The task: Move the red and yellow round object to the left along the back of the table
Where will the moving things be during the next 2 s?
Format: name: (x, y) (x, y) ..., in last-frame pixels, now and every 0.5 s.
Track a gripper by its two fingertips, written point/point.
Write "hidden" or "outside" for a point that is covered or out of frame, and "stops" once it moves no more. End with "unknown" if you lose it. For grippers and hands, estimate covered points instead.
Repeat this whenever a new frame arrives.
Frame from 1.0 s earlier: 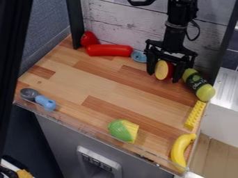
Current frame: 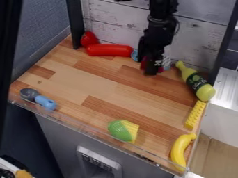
red and yellow toy fruit half: (152, 65) (139, 60) (132, 60) (135, 63) (138, 65)
black robot gripper: (141, 61)/(150, 74) (127, 58)/(138, 71) (118, 59)/(132, 71) (122, 61)/(135, 73) (126, 63)/(137, 75)

